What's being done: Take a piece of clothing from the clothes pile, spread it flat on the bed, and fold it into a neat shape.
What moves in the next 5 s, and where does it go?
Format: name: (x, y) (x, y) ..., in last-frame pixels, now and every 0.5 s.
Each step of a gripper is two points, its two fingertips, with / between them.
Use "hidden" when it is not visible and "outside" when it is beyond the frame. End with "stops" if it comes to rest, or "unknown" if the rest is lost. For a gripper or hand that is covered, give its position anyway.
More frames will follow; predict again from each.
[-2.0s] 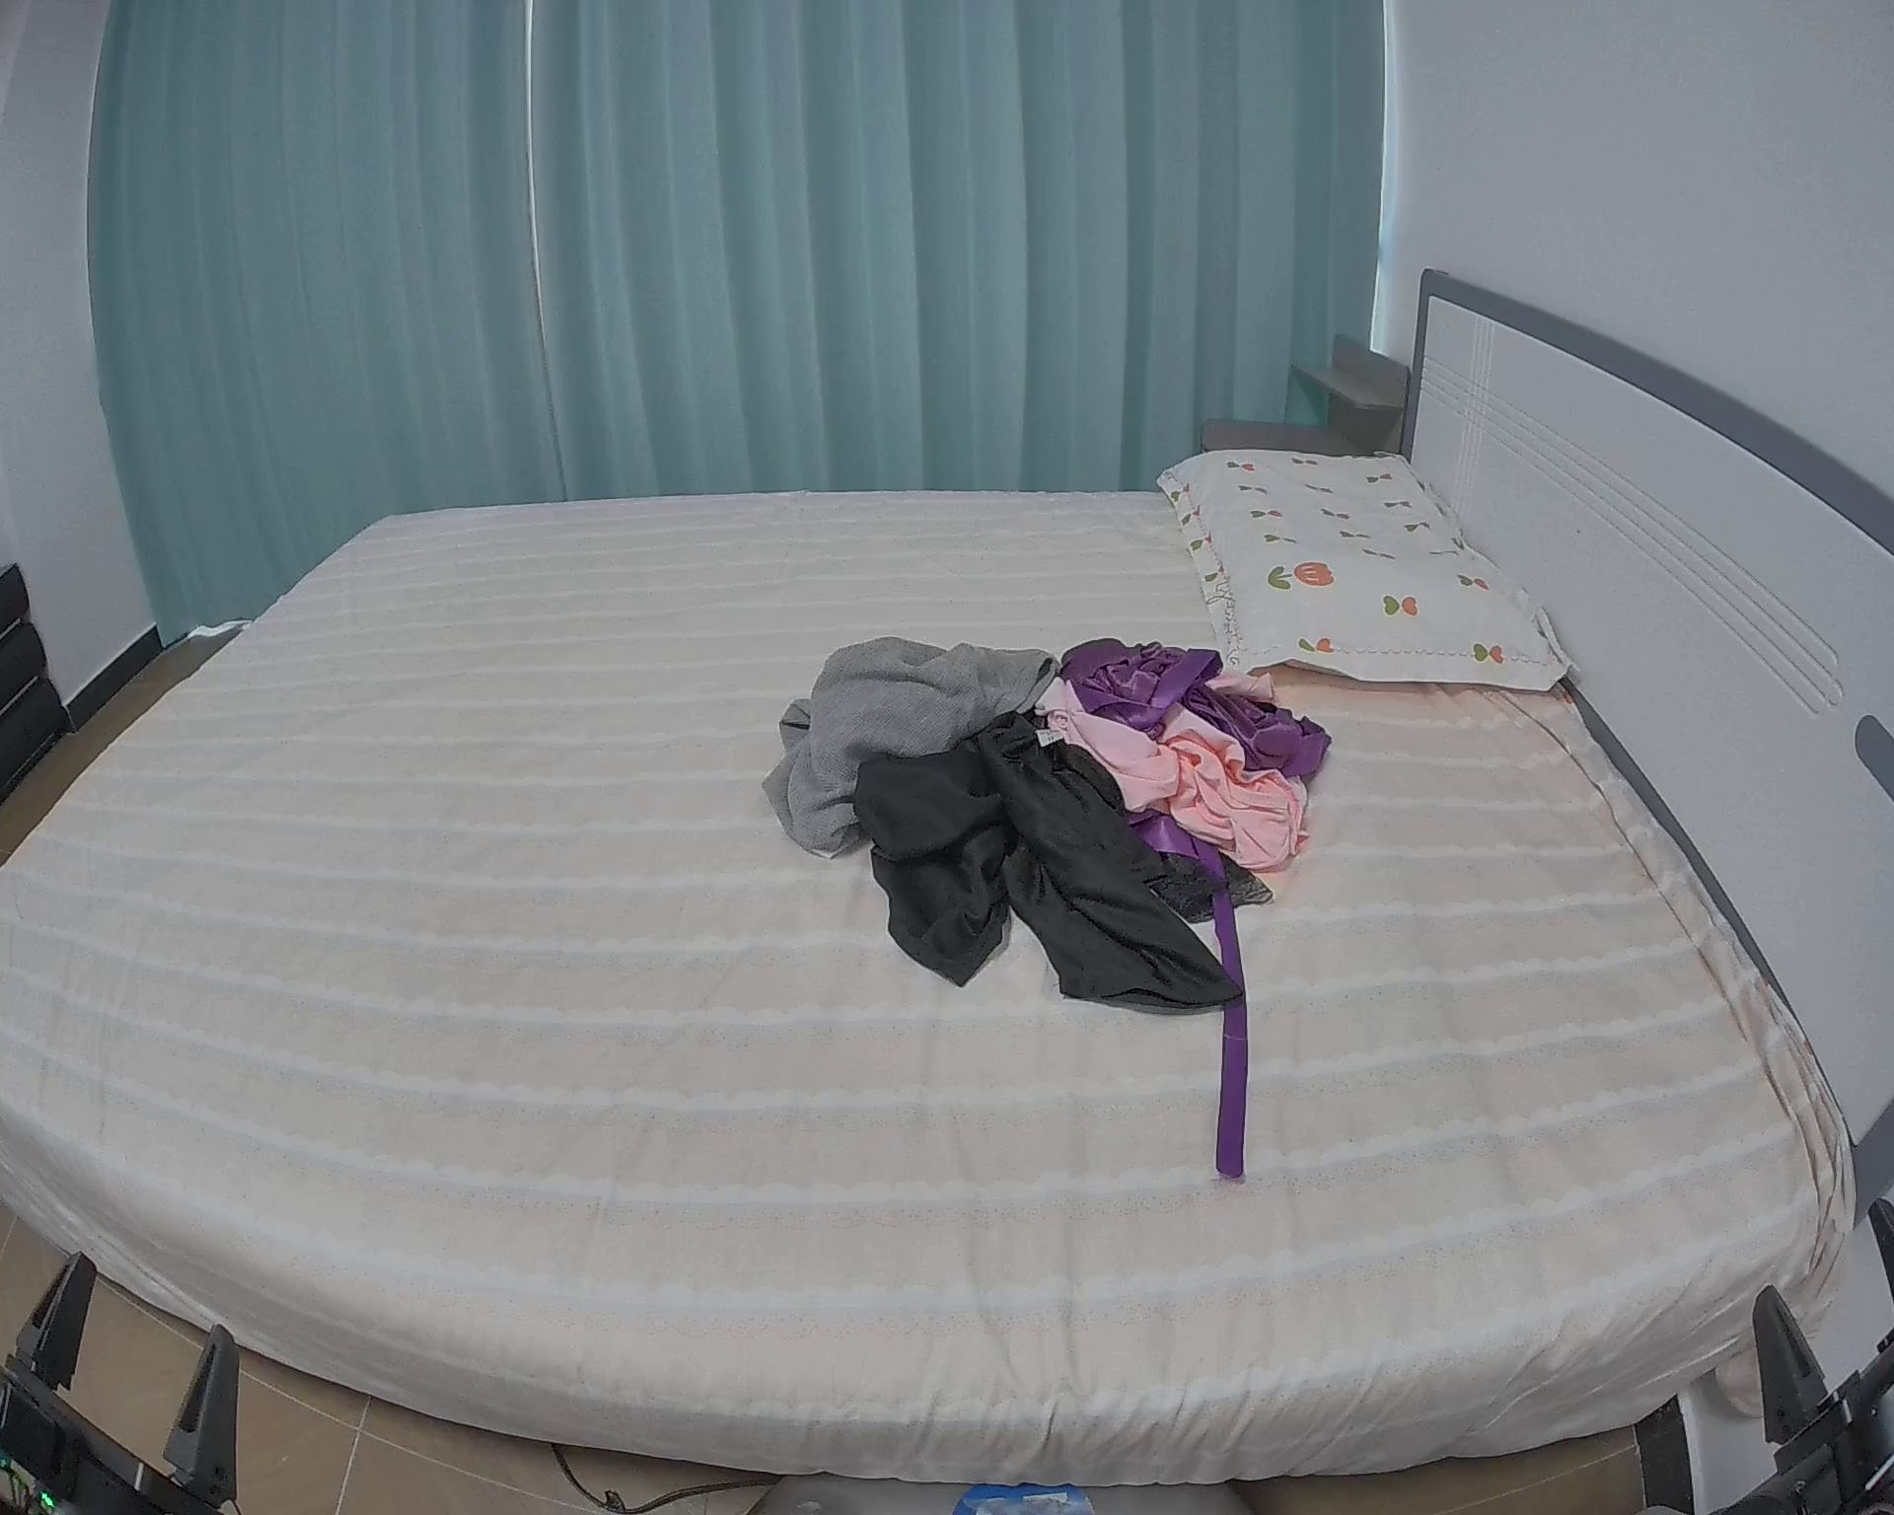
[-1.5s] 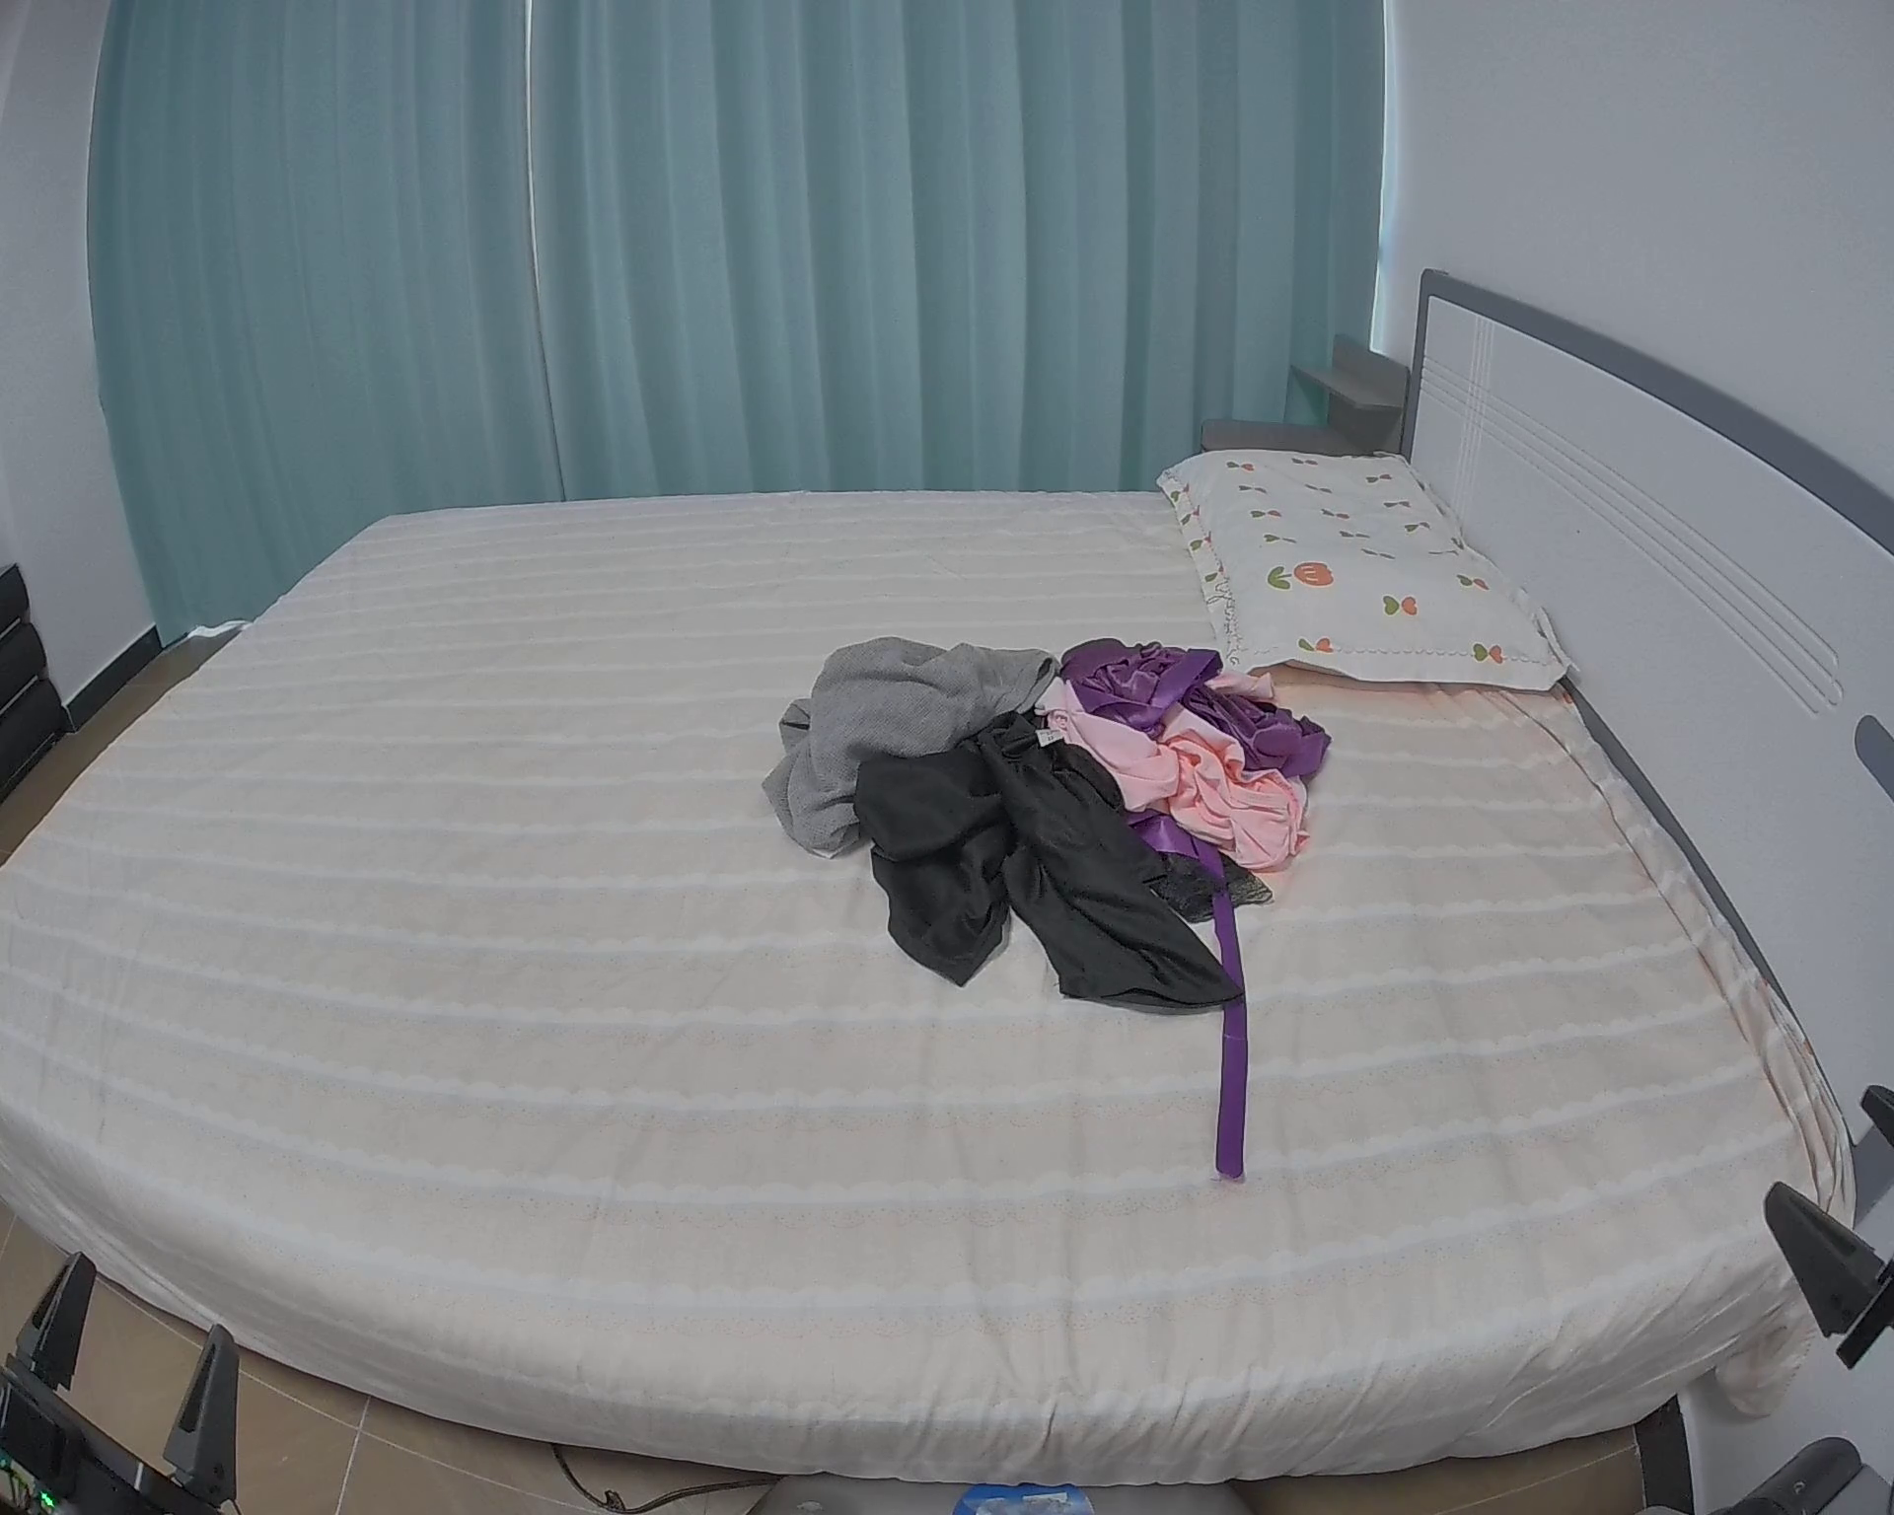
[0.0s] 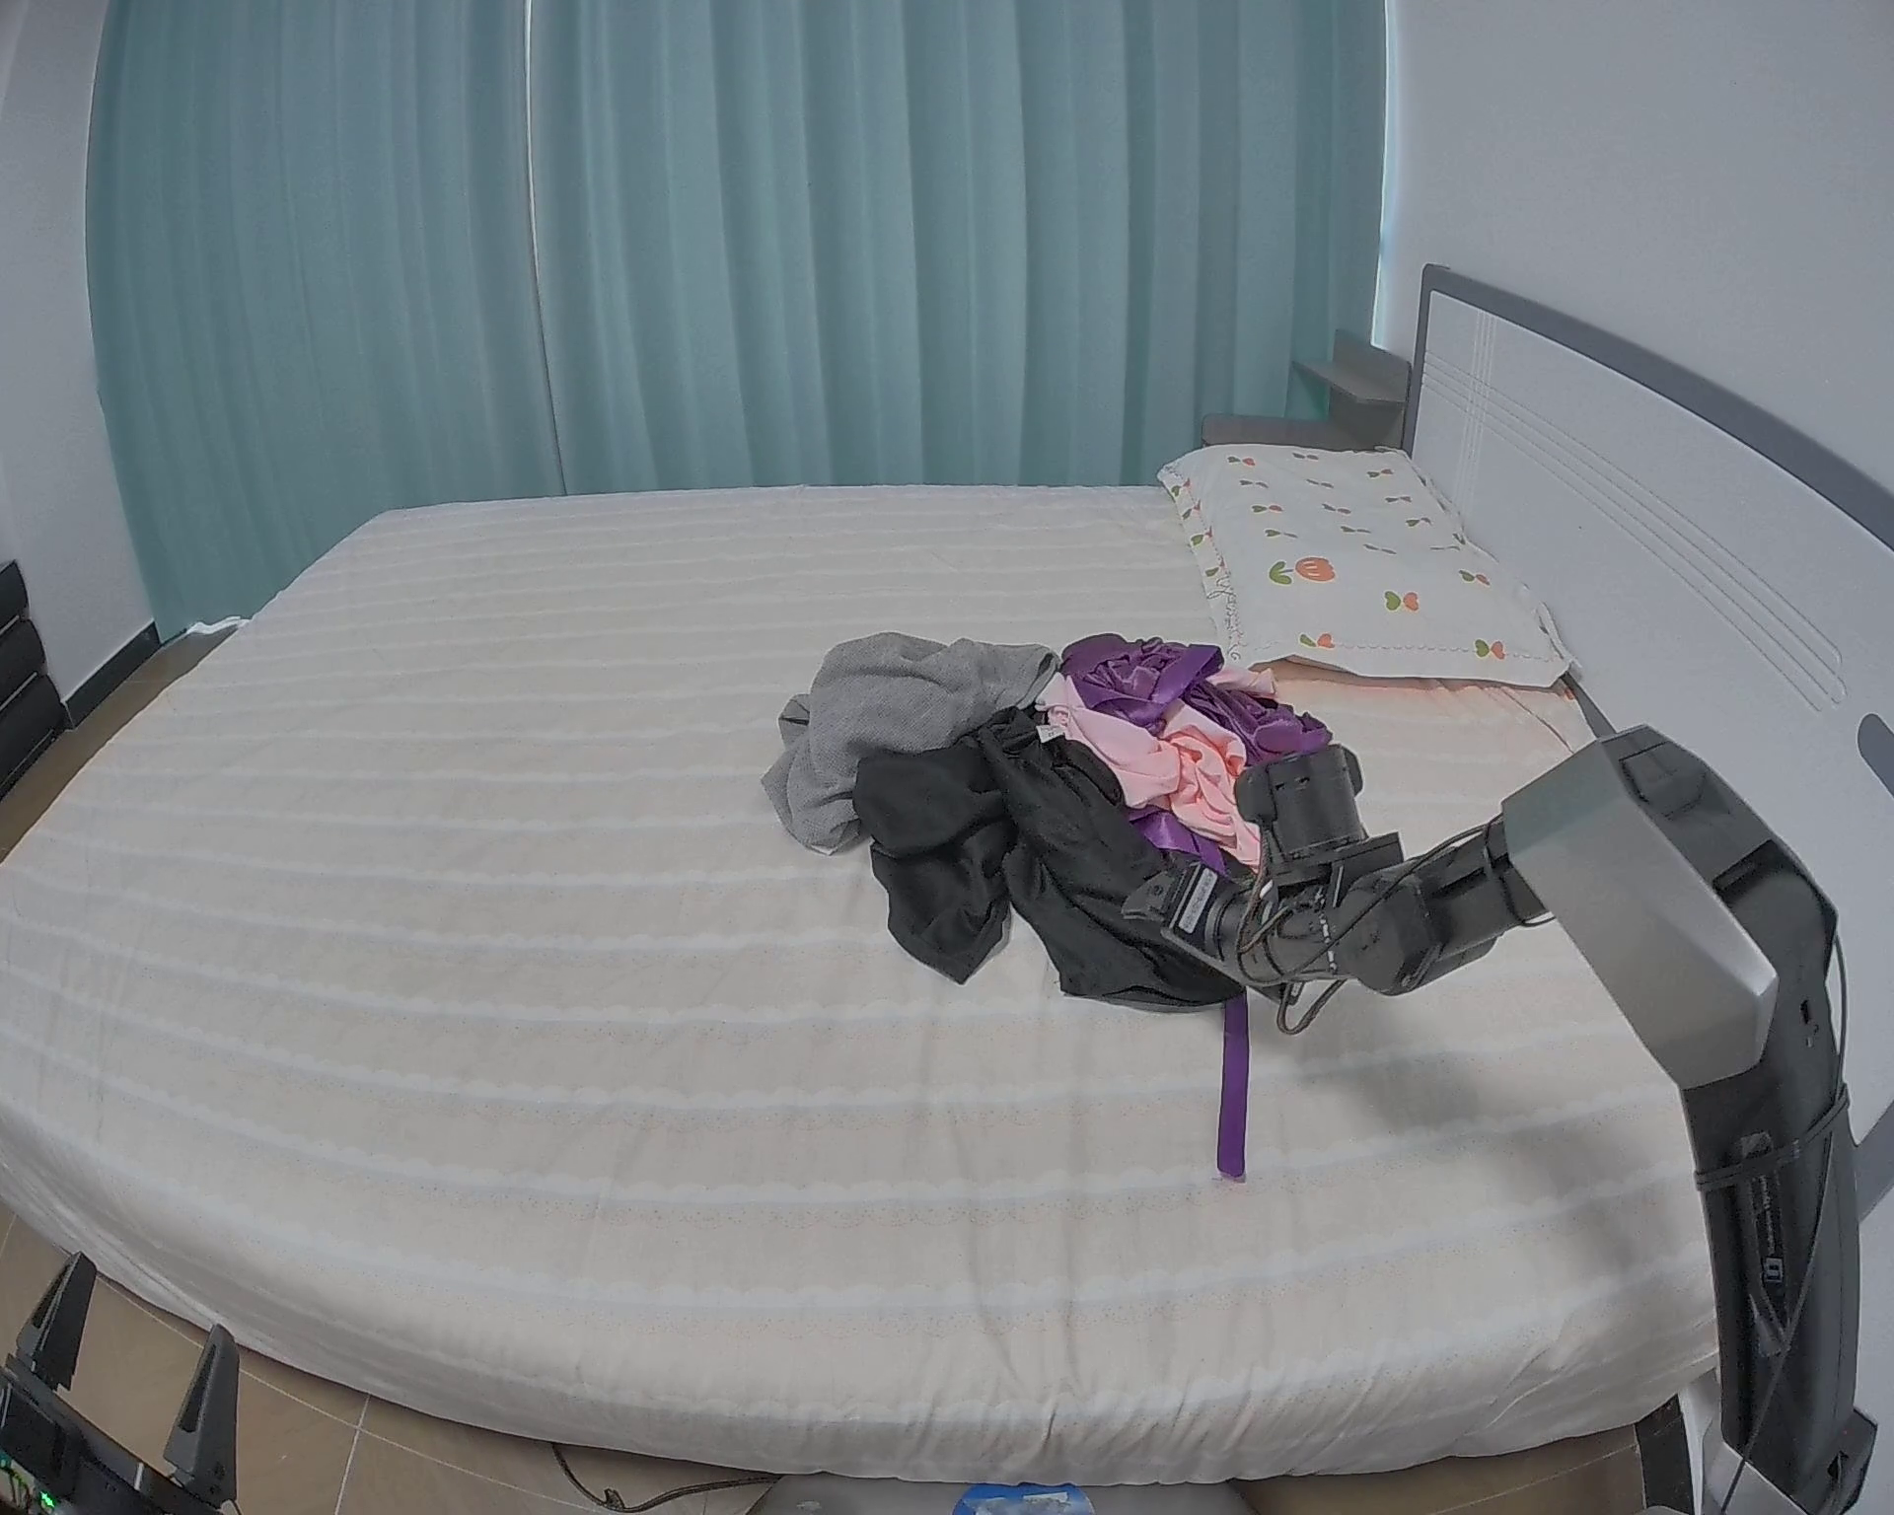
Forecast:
black shirt: (1027, 861) (1027, 861) (1027, 861) (1029, 854) (1031, 850) (1049, 850) (1089, 843) (1095, 840) (1101, 855) (1092, 845) (1088, 800)
robot's left gripper: (92, 1262)/(224, 1333) (92, 1262)/(225, 1333) (93, 1262)/(225, 1333) (93, 1262)/(225, 1333) (92, 1262)/(224, 1333) (93, 1262)/(225, 1334) (66, 1228)/(188, 1306) (159, 1110)/(285, 1195) (436, 1069)/(583, 1123) (777, 1017)/(944, 1027) (815, 940)/(963, 906)
robot's right gripper: (1135, 917)/(1235, 977) (1106, 947)/(1204, 1005) (1141, 973)/(1157, 981) (1152, 934)/(1157, 938) (1153, 880)/(1158, 885) (1156, 584)/(1163, 589) (1161, 510)/(1167, 516) (1170, 502)/(1176, 508) (1186, 516)/(1191, 521) (1148, 516)/(1154, 522) (1145, 438)/(1151, 444)

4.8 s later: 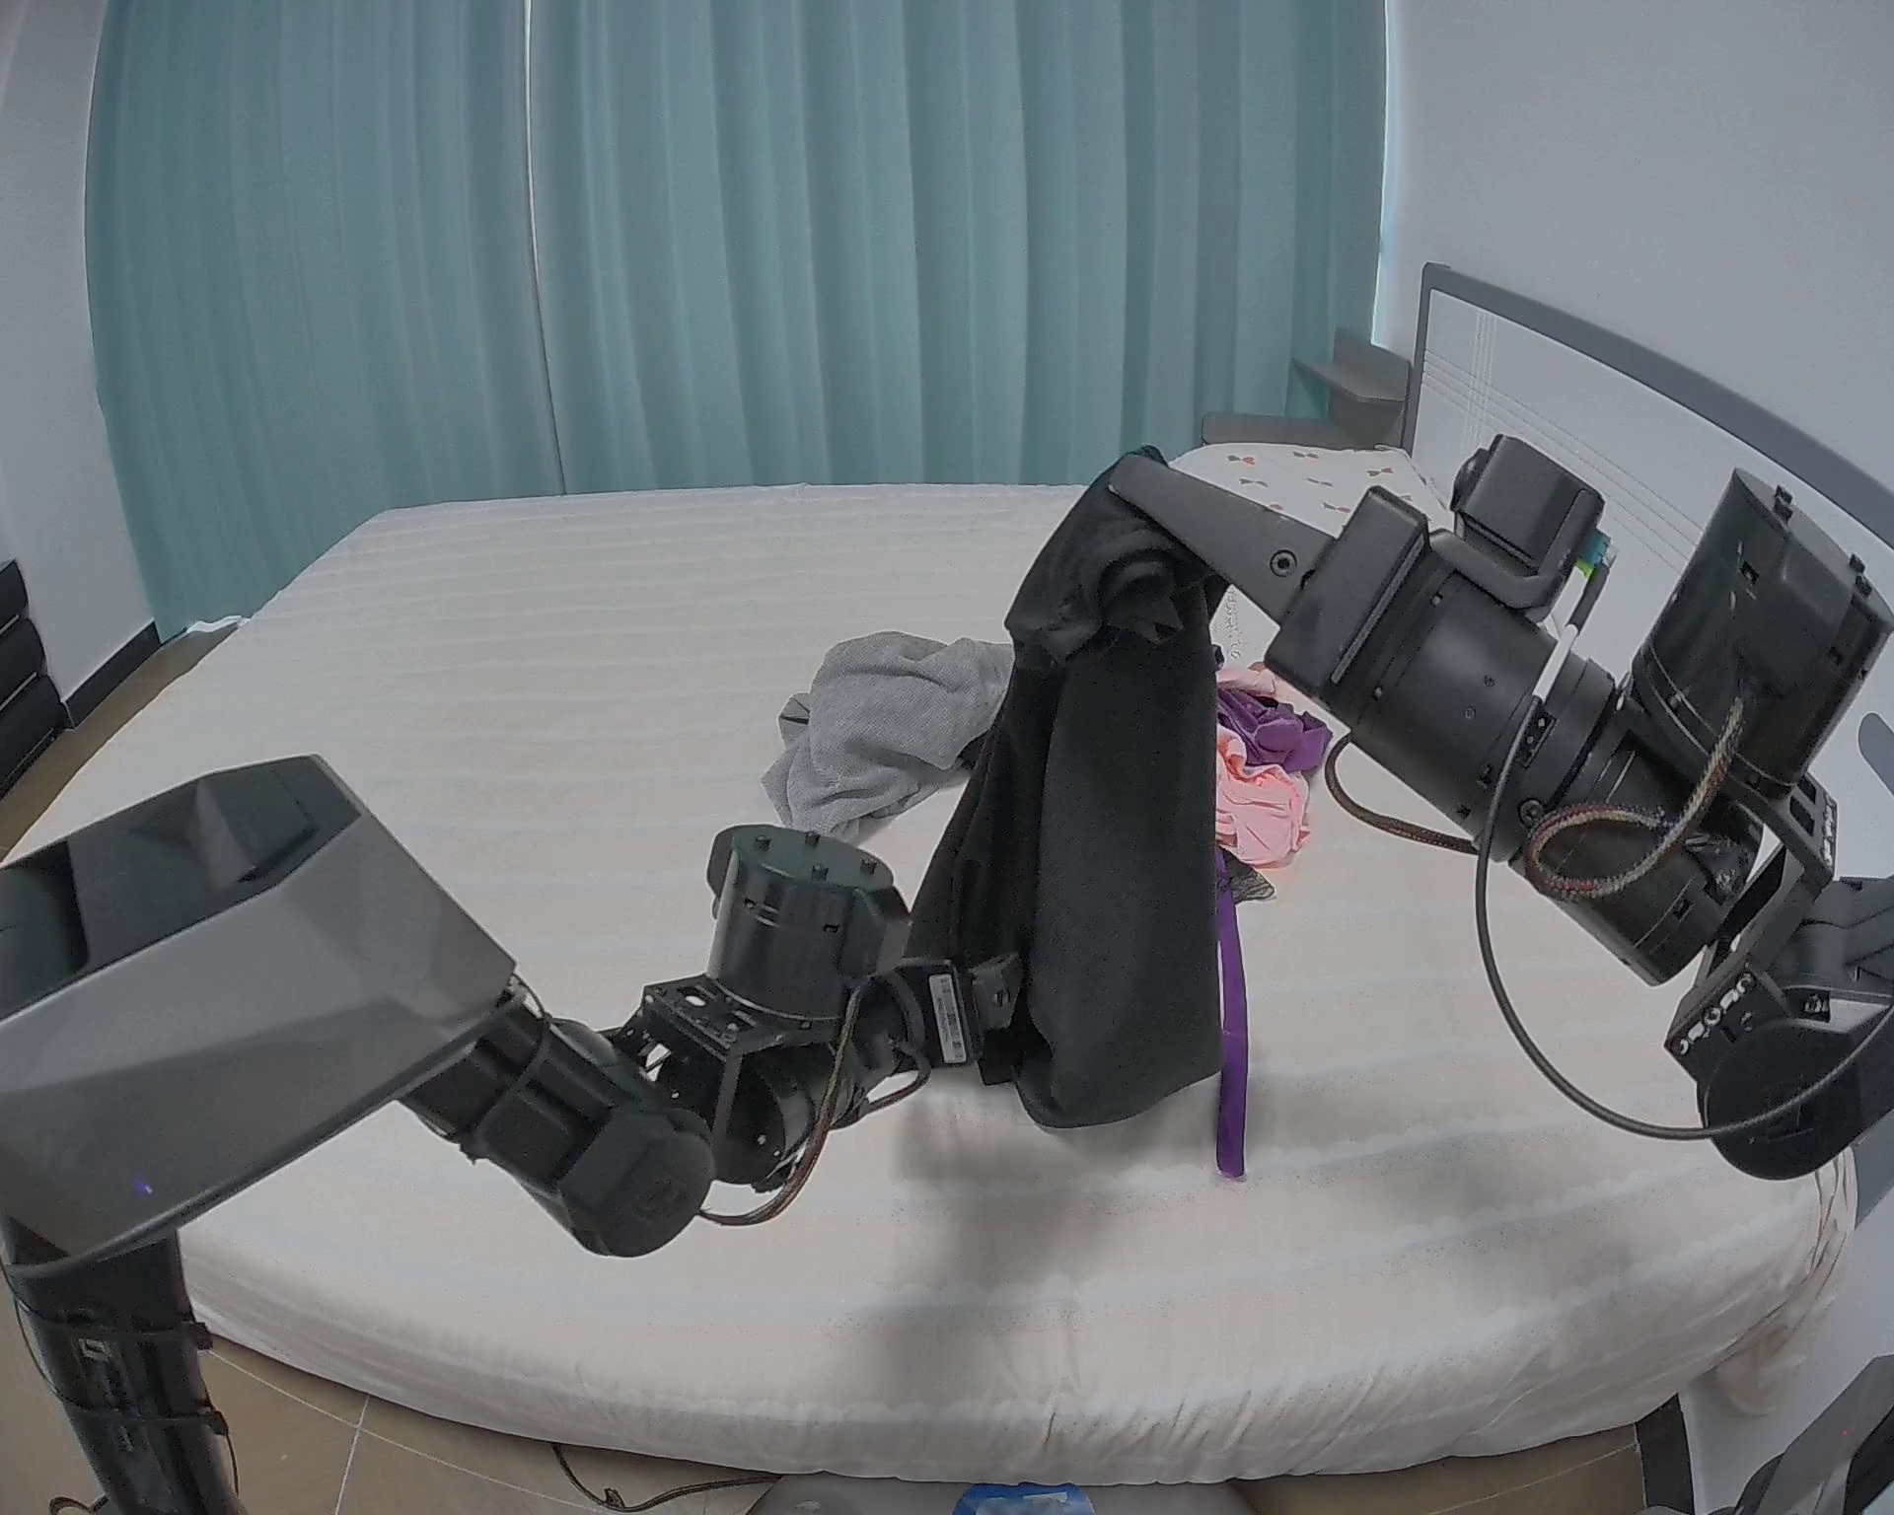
black shirt: (1083, 826) (1095, 761) (1090, 794) (1085, 828) (1080, 861) (1041, 917) (1002, 973) (969, 1017) (997, 1020) (1043, 1010) (1065, 1005)
robot's left gripper: (839, 982)/(999, 966) (778, 938)/(913, 902) (833, 966)/(871, 957) (806, 970)/(816, 967) (730, 833)/(739, 826) (742, 943)/(750, 937) (730, 1027)/(739, 1020) (714, 1019)/(722, 1012) (703, 997)/(710, 991) (692, 979)/(699, 972) (686, 968)/(694, 961)
robot's right gripper: (1128, 483)/(1134, 489) (1191, 349)/(1197, 357) (1226, 386)/(1231, 392) (1181, 549)/(1187, 553) (1224, 459)/(1230, 464) (1147, 775)/(1153, 779) (1133, 823)/(1139, 827) (1134, 829)/(1141, 833) (1137, 827)/(1144, 831) (1150, 801)/(1157, 806) (1156, 787)/(1163, 791)

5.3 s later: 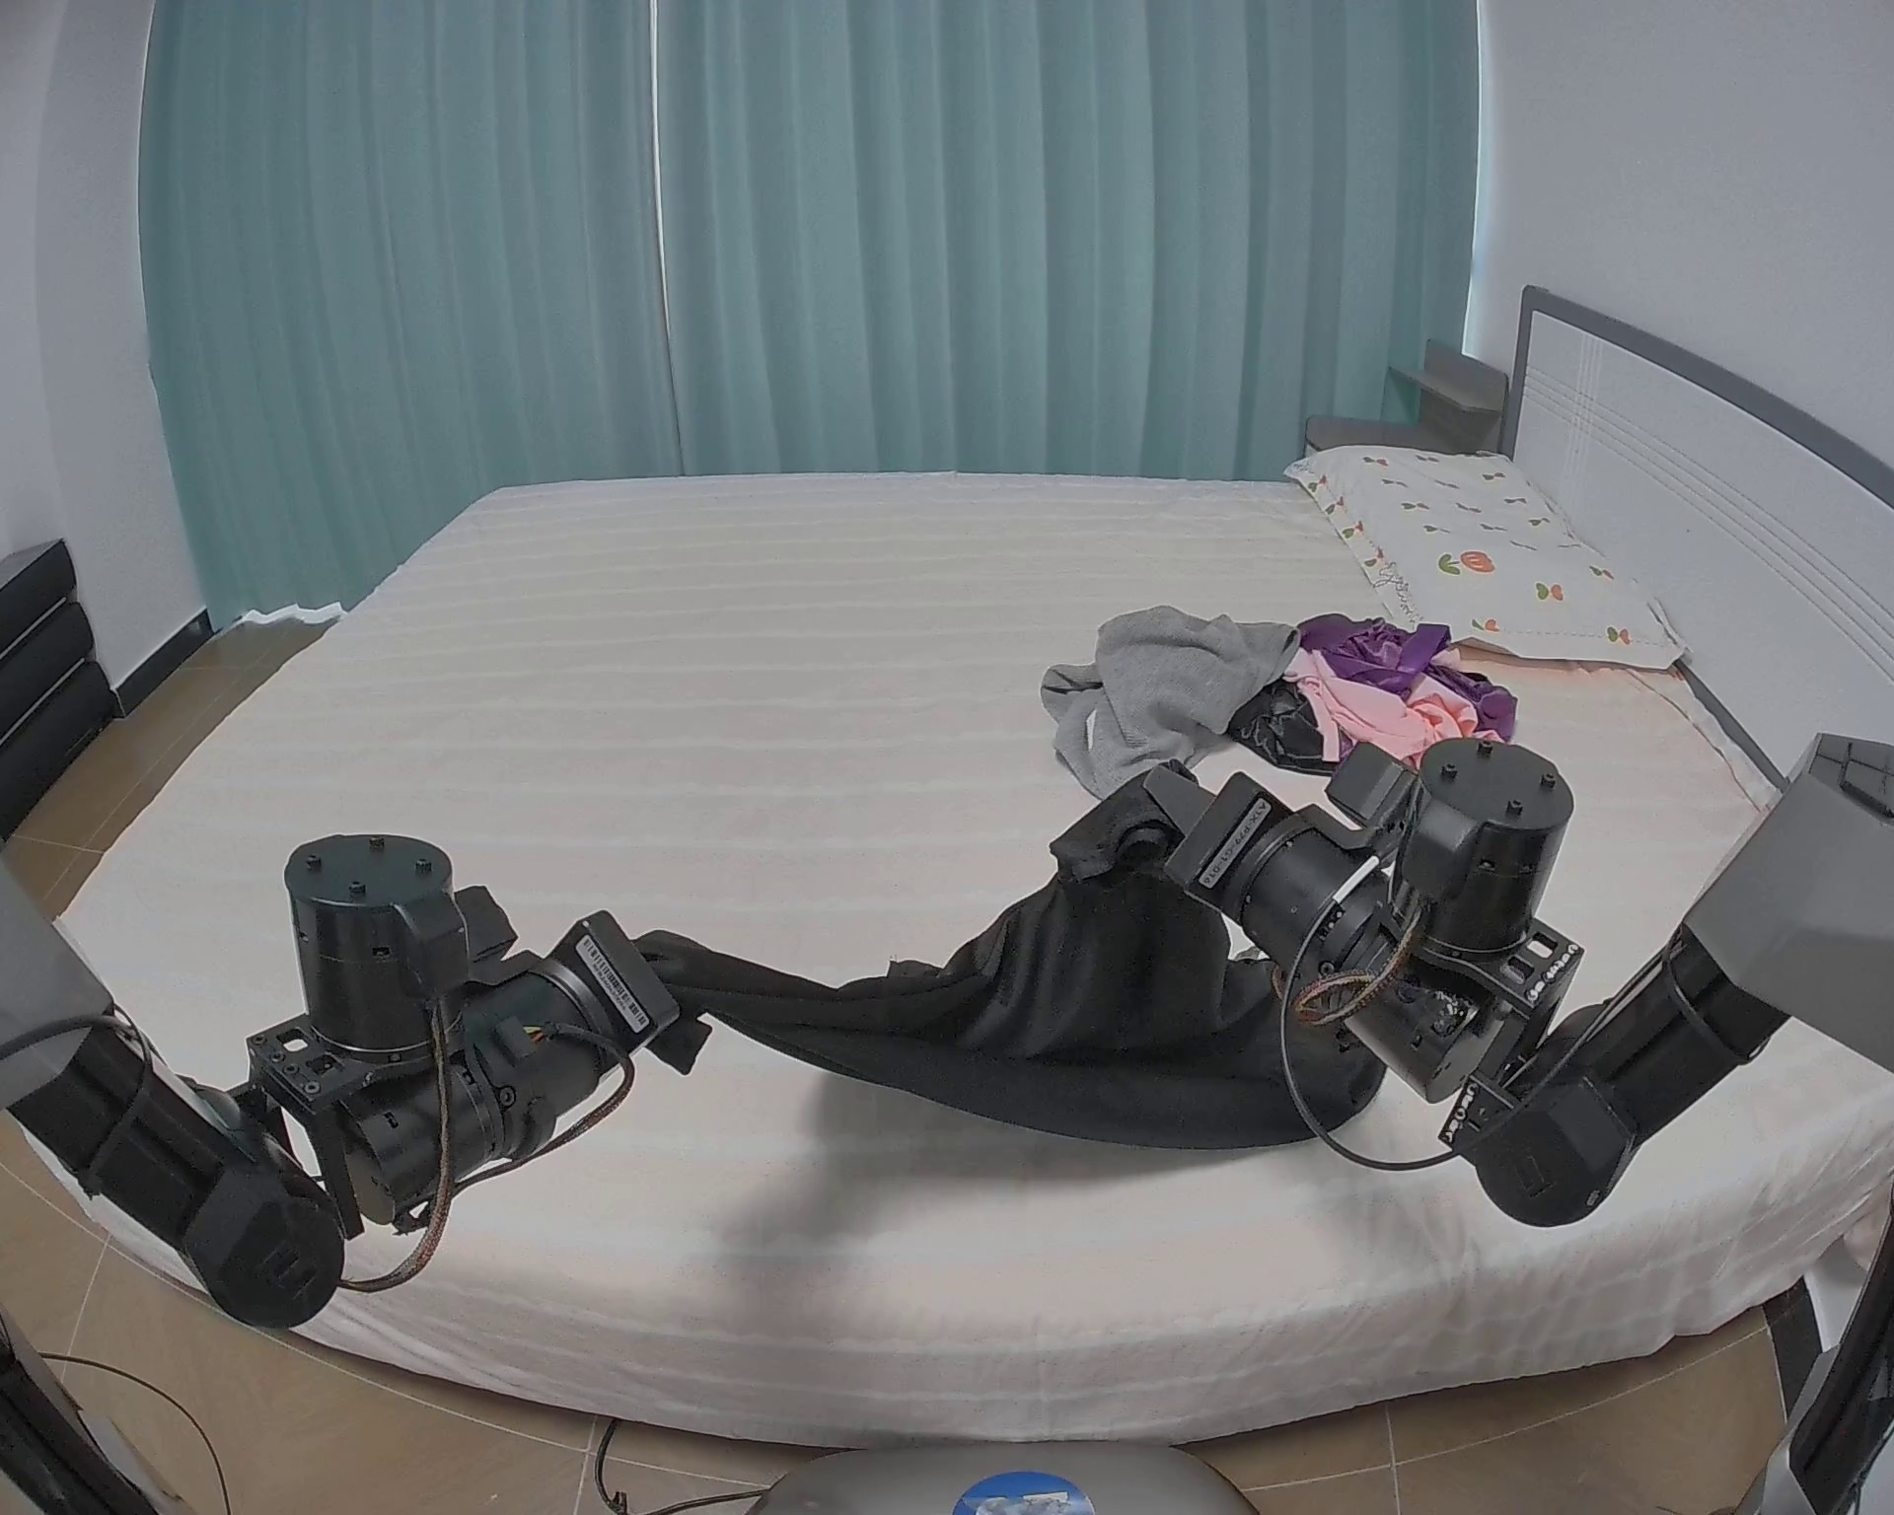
black shirt: (1071, 1009) (1079, 1019) (1088, 1031) (1099, 1045) (1099, 962) (1086, 829) (1062, 846) (1053, 987) (1032, 1096) (1013, 1113) (1006, 1113)
robot's left gripper: (681, 965)/(689, 958) (680, 968)/(688, 961) (675, 960)/(683, 953) (675, 996)/(683, 990) (653, 999)/(663, 994) (596, 753)/(606, 744) (647, 648)/(657, 639) (728, 786)/(736, 780) (747, 898)/(757, 890) (648, 933)/(732, 847) (623, 983)/(708, 897)
robot's right gripper: (1160, 787)/(1166, 792) (1163, 790)/(1169, 794) (1193, 786)/(1200, 790) (1278, 833)/(1284, 836) (1423, 743)/(1428, 748) (1623, 328)/(1626, 337) (1426, 318)/(1432, 325) (1284, 541)/(1290, 546) (1215, 762)/(1231, 771) (1222, 813)/(1312, 867) (1282, 771)/(1361, 842)

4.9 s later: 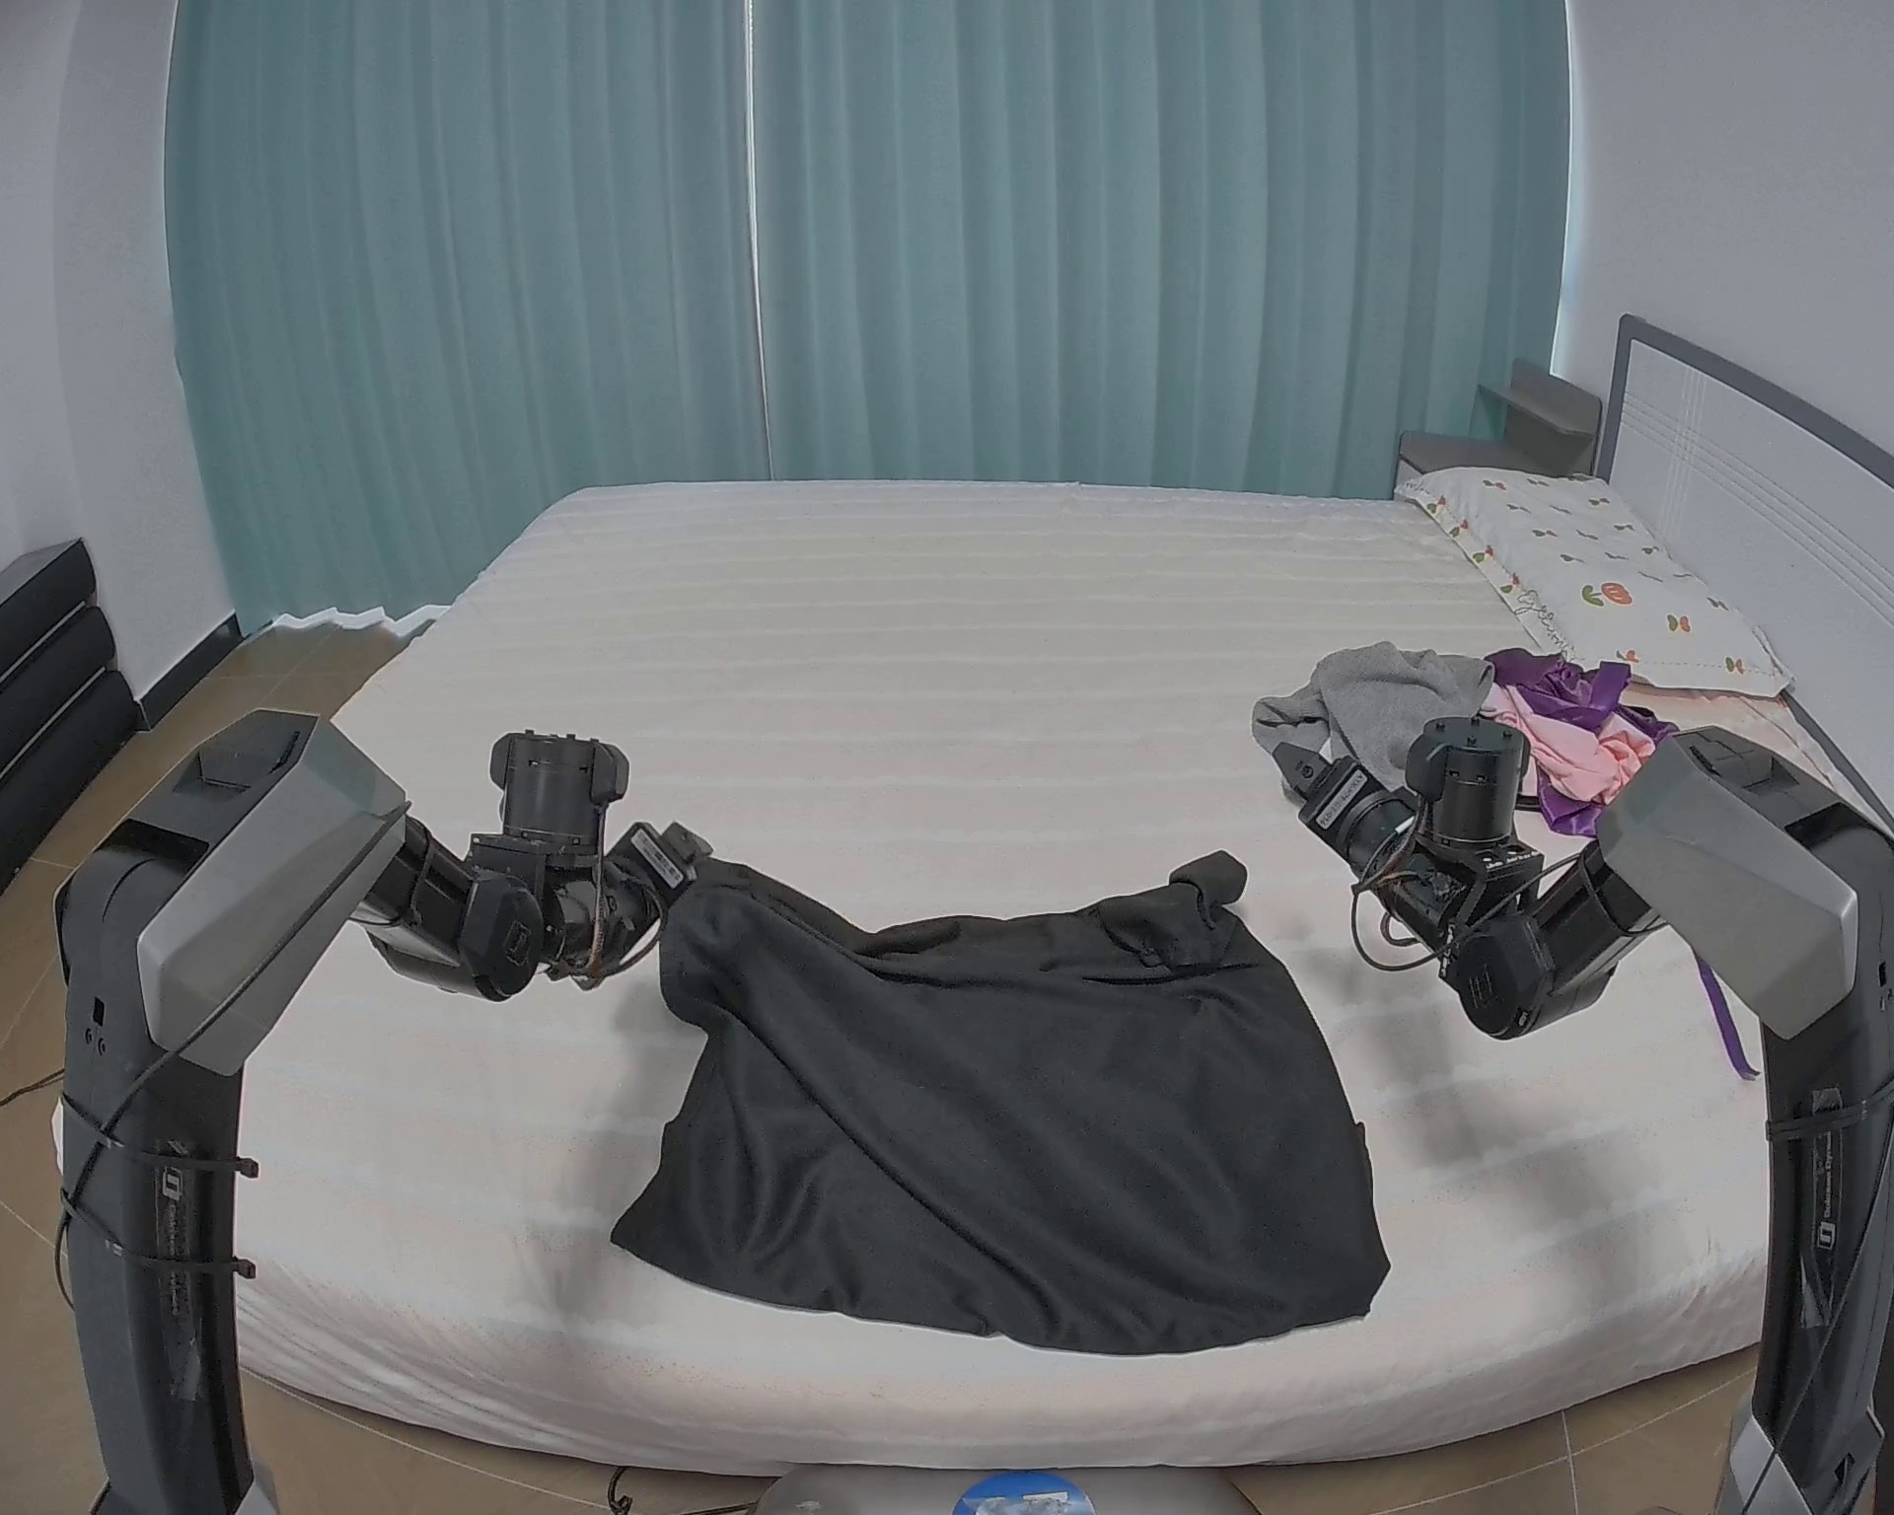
black shirt: (1006, 1113) (1006, 1113) (1006, 1113) (1007, 1110) (1008, 1105) (1009, 1097) (1007, 1078) (1005, 1059) (995, 1048) (975, 1049) (955, 1050)
robot's left gripper: (619, 943)/(701, 856) (594, 1029)/(674, 936) (599, 1019)/(644, 899) (597, 1041)/(640, 921) (601, 1046)/(646, 928) (600, 1071)/(652, 957) (602, 1125)/(669, 1019) (603, 1161)/(675, 1058) (607, 1164)/(679, 1062) (592, 1165)/(669, 1067) (571, 1180)/(662, 1096)
robot's right gripper: (1286, 762)/(1365, 834) (1233, 833)/(1314, 904) (1166, 872)/(1250, 938) (1179, 844)/(1184, 848) (1173, 804)/(1215, 838) (1196, 824)/(1277, 892) (1279, 897)/(1353, 980) (1335, 941)/(1390, 1035) (1335, 960)/(1390, 1054) (1324, 976)/(1382, 1069) (1320, 981)/(1378, 1074)

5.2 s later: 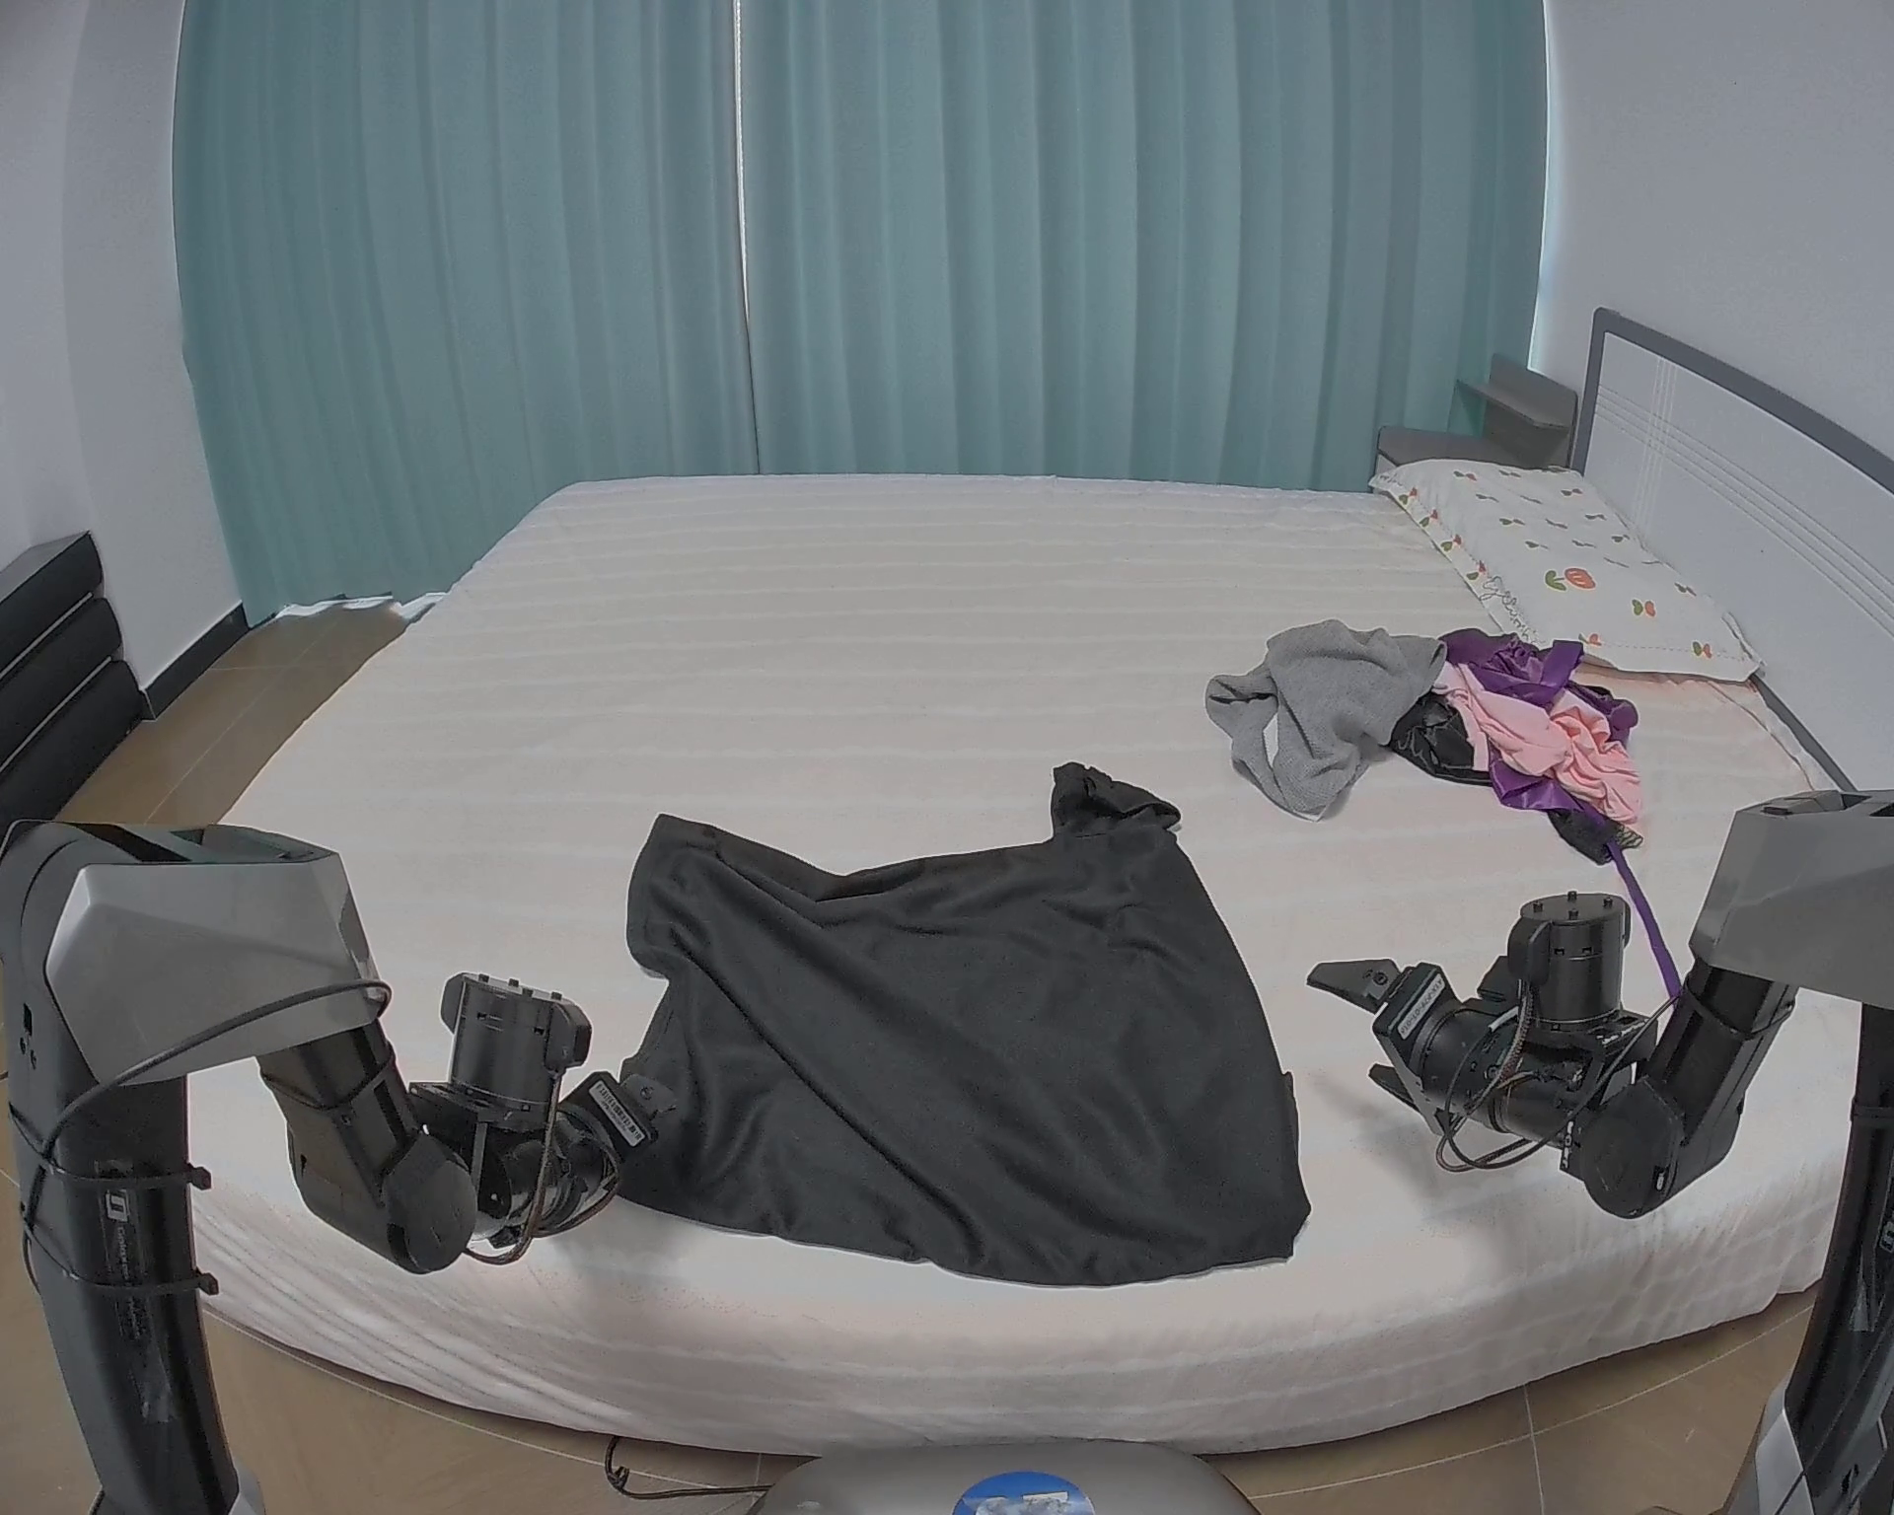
black shirt: (947, 1051) (944, 1051) (894, 1047) (842, 1052) (833, 1053) (838, 1051) (852, 991) (873, 790) (873, 976) (883, 1052) (878, 1078)
robot's left gripper: (577, 1178)/(667, 1102) (584, 1144)/(590, 1139) (418, 1160)/(424, 1155) (341, 1191)/(346, 1186) (340, 1193)/(345, 1187) (346, 1185)/(351, 1179) (362, 1033)/(367, 1027) (322, 762)/(325, 754) (371, 976)/(375, 969) (412, 1125)/(418, 1119) (403, 1203)/(478, 1121)
robot's right gripper: (1316, 982)/(1375, 1075) (1314, 987)/(1374, 1079) (1289, 1016)/(1352, 1104) (1188, 1100)/(1271, 1172) (1202, 1150)/(1217, 1159) (1238, 1110)/(1243, 1113) (1322, 905)/(1327, 910) (1422, 560)/(1425, 567) (1408, 932)/(1412, 937) (1341, 1119)/(1347, 1122) (1298, 1081)/(1377, 1140)

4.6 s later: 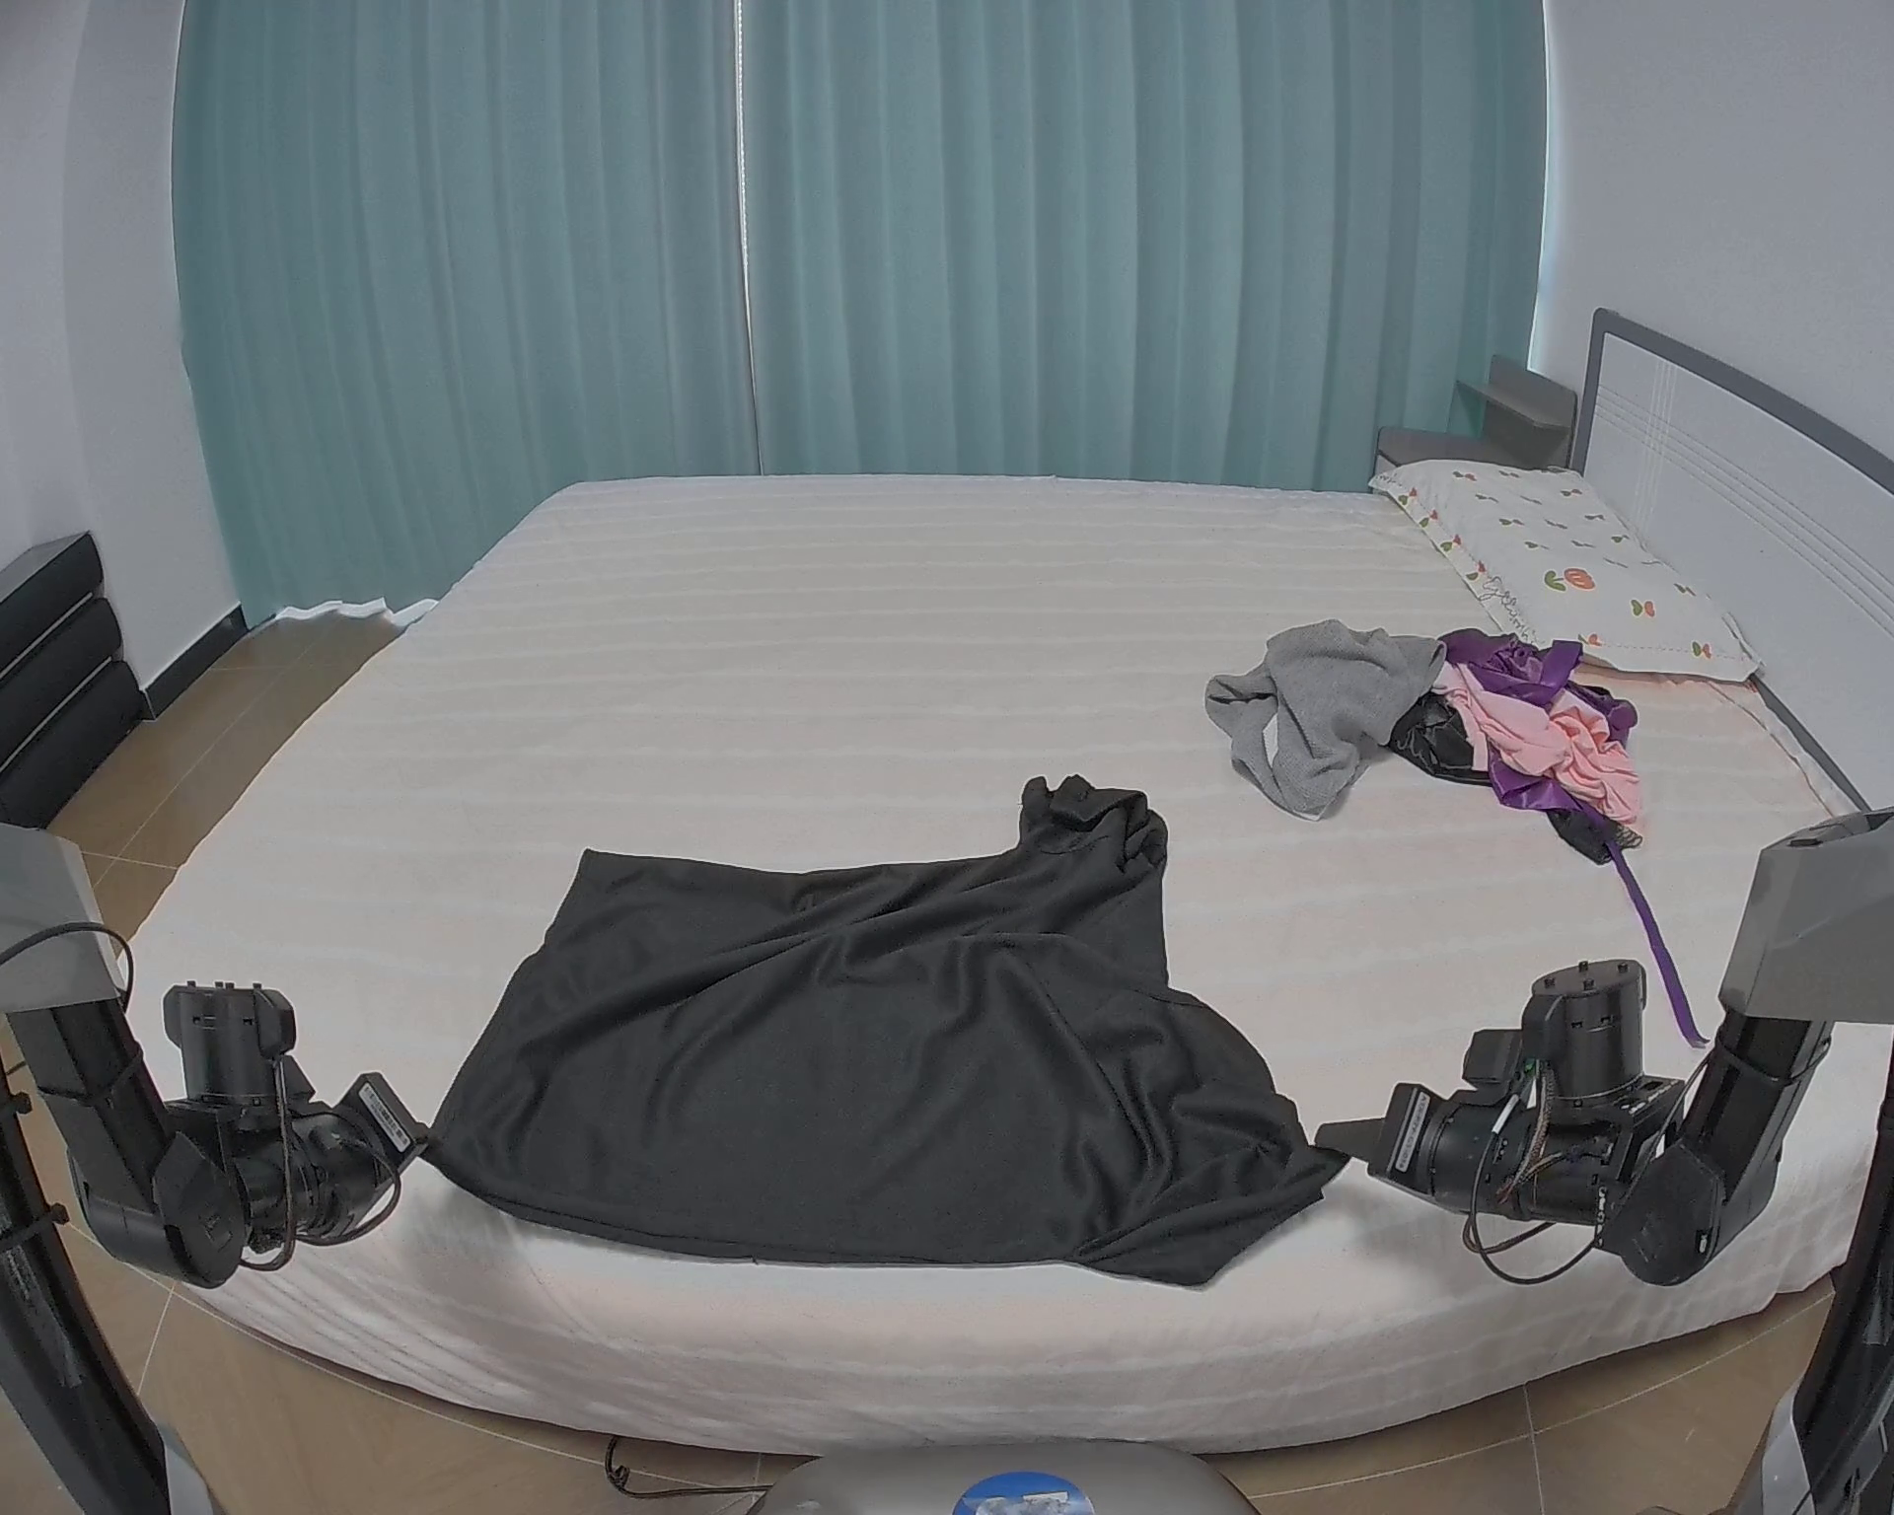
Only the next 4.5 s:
black shirt: (885, 1068) (876, 1080) (918, 1079) (959, 1077) (978, 1108) (981, 1138) stops
robot's left gripper: (422, 1146)/(430, 1137) (394, 1189)/(466, 1106) (382, 1181)/(444, 1089) (379, 1180)/(441, 1087) (379, 1152)/(427, 1048) (425, 1064)/(480, 964) (535, 935)/(603, 849) (636, 910)/(714, 841) (643, 915)/(715, 847) (672, 904)/(676, 900)
robot's right gripper: (1324, 1137)/(1340, 1145) (1310, 1063)/(1384, 1128) (1323, 1046)/(1393, 1118) (1323, 1042)/(1394, 1115) (1322, 1043)/(1393, 1115) (1321, 1043)/(1392, 1115) (1315, 1050)/(1386, 1122) (1306, 1065)/(1379, 1135) stops

